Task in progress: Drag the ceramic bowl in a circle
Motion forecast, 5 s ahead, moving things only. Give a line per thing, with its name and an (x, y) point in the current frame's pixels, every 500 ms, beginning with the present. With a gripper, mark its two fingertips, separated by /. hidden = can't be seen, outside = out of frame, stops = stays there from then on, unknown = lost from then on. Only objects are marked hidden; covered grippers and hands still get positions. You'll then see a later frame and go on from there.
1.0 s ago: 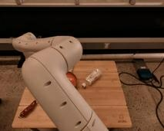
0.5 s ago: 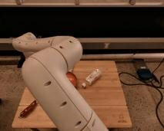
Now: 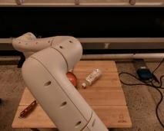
orange ceramic bowl: (68, 80) (68, 80) (68, 80) (68, 80) (68, 80) (68, 80) (65, 81) (62, 81) hidden (44, 89) (55, 97)
robot's right gripper: (34, 79)/(45, 67) (34, 79)/(45, 67) (34, 79)/(45, 67) (37, 82)/(49, 71) (41, 88)/(54, 78) (43, 92)/(56, 84) (49, 92)/(54, 89) (44, 85)/(45, 84) (34, 85)/(35, 84) (34, 94)/(35, 94) (44, 99)/(45, 98)

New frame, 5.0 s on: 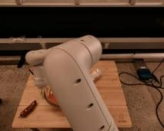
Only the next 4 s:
orange ceramic bowl: (55, 97) hidden hidden hidden hidden (48, 97) hidden hidden hidden
robot's right gripper: (44, 99)/(45, 98) (54, 93)/(55, 92) (44, 87)/(45, 86) (26, 88)/(27, 87) (26, 93)/(27, 93) (40, 101)/(41, 100) (53, 96)/(54, 95) (51, 88)/(54, 87) (43, 93)/(54, 85)

